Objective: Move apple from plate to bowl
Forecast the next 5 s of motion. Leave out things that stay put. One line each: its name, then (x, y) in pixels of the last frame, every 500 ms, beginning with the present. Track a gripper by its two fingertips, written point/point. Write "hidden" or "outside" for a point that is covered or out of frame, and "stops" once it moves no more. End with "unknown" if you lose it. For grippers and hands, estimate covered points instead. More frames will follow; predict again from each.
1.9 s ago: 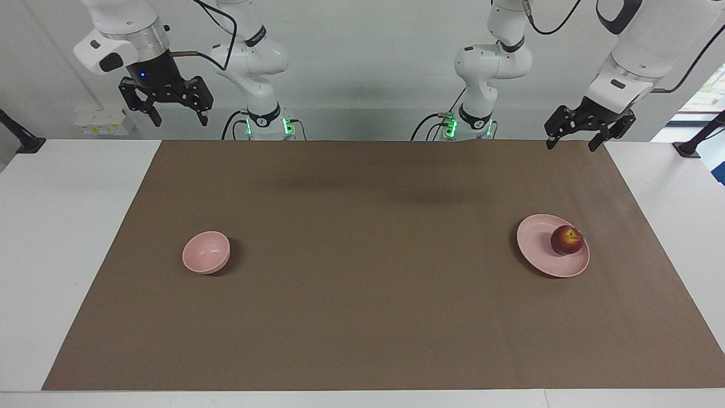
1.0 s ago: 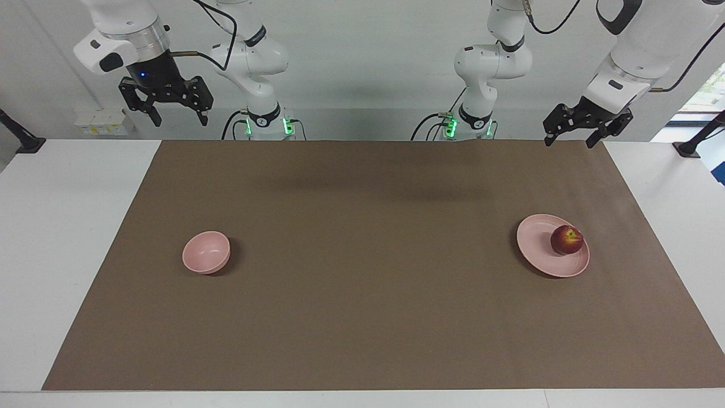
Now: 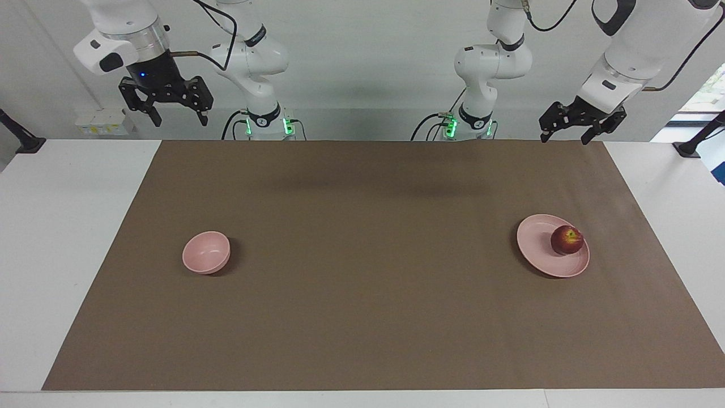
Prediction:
red apple: (566, 239) (566, 239) (566, 239) (566, 239) (566, 239) (566, 239) (566, 239) (566, 239) (566, 239) (564, 239) (580, 219)
robot's left gripper: (545, 140)/(583, 141) (544, 141)/(582, 143) (563, 164)/(600, 165) (567, 195)/(602, 198) (554, 228)/(587, 234) (563, 229)/(597, 234) (562, 228)/(596, 235) (566, 231)/(600, 237) (561, 237)/(594, 244) (546, 241)/(578, 247) (557, 232)/(584, 236)
robot's right gripper: (161, 123)/(203, 122) (161, 123)/(203, 122) (161, 123)/(203, 122) (161, 123)/(203, 122) (161, 123)/(203, 122) (161, 123)/(203, 122) (161, 123)/(204, 122) (169, 118)/(211, 117) (171, 140)/(213, 139) (177, 154)/(218, 153) (196, 165)/(235, 161)

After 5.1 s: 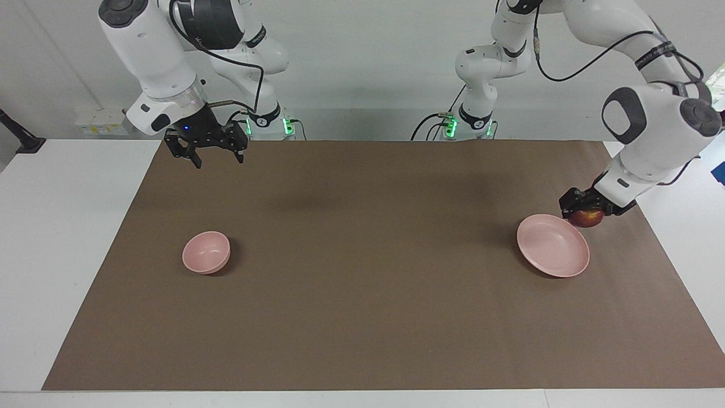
red apple: (586, 213) (532, 198) (474, 189) (430, 178) (402, 166) (389, 150) (385, 149) (381, 159) (376, 157) (368, 148) (367, 147)
robot's left gripper: (565, 218)/(592, 220) (510, 208)/(535, 203) (458, 199)/(474, 189) (414, 189)/(424, 172) (387, 177)/(394, 155) (377, 163)/(384, 139) (373, 167)/(379, 141) (369, 174)/(372, 147) (364, 170)/(367, 143) (354, 161)/(359, 135) (356, 161)/(361, 136)
robot's right gripper: (201, 165)/(240, 160) (251, 168)/(283, 157) (284, 169)/(308, 156) (322, 168)/(338, 158) (356, 164)/(371, 156) (358, 168)/(370, 157) (364, 160)/(377, 148) stops

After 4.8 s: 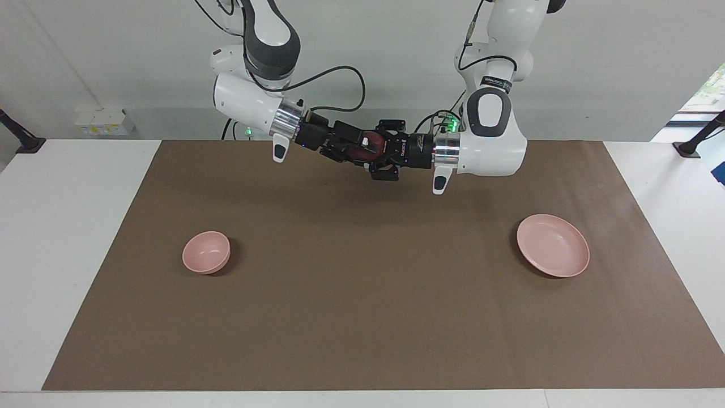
red apple: (367, 146) (367, 147) (367, 147) (368, 148) (338, 151) (278, 145) (231, 143) (200, 150) (205, 190) (200, 228) (199, 248)
robot's left gripper: (355, 161)/(360, 135) (357, 161)/(361, 136) (357, 161)/(361, 136) (359, 165)/(366, 134) (371, 174)/(381, 149) (387, 181)/(406, 168) (409, 180)/(434, 171) (423, 172)/(450, 169) (462, 179)/(490, 178) (517, 182)/(552, 186) (553, 161)/(594, 164)
robot's right gripper: (364, 162)/(377, 150) (368, 157)/(380, 146) (370, 156)/(381, 146) (370, 157)/(382, 148) (346, 159)/(360, 150) (279, 151)/(296, 144) (214, 141)/(233, 135) (191, 150)/(217, 149) (194, 206)/(223, 207) (182, 236)/(212, 235) (185, 253)/(214, 252)

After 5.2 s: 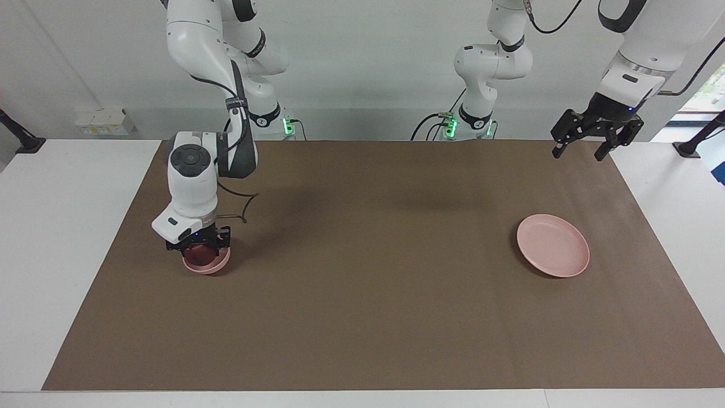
robot's left gripper: (558, 155)/(597, 157) (560, 141)/(598, 142) (561, 139)/(599, 139) (561, 139)/(599, 139) (561, 139)/(599, 139) (561, 139)/(599, 139) (561, 139)/(599, 139) (561, 139)/(599, 139) (561, 139)/(599, 139) (555, 138)/(593, 140) (566, 139)/(604, 139)
robot's right gripper: (186, 254)/(215, 253) (189, 256)/(218, 254) (191, 258)/(220, 256) (188, 257)/(223, 255) (183, 246)/(219, 246) (180, 202)/(218, 203) (170, 161)/(210, 163) (164, 138)/(205, 139) stops

